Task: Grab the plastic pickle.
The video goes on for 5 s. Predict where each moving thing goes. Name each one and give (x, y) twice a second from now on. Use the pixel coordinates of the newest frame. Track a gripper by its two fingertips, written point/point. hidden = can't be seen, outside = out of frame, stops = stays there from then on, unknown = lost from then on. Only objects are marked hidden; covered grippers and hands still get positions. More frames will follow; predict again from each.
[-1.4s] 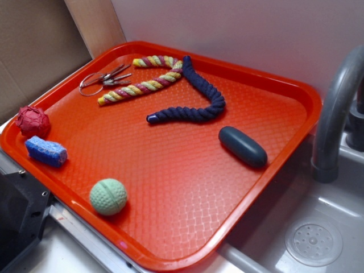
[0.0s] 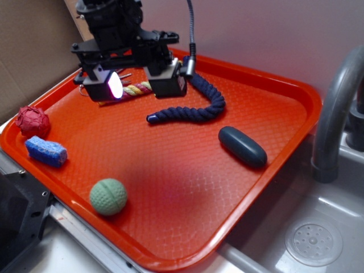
dark green plastic pickle: (243, 147) (245, 146) (245, 146) (246, 146) (255, 145) (264, 143) (236, 143) (211, 140) (220, 139) (199, 140) (156, 143)
robot's right gripper: (125, 91)/(173, 85) (125, 91)/(174, 86) (178, 106)/(225, 99) (212, 121)/(262, 116) (240, 137)/(292, 136) (252, 146)/(293, 147) (209, 143)/(234, 143) (188, 138)/(215, 141) (203, 141)/(243, 149) (201, 145)/(227, 150) (129, 94)/(155, 101)

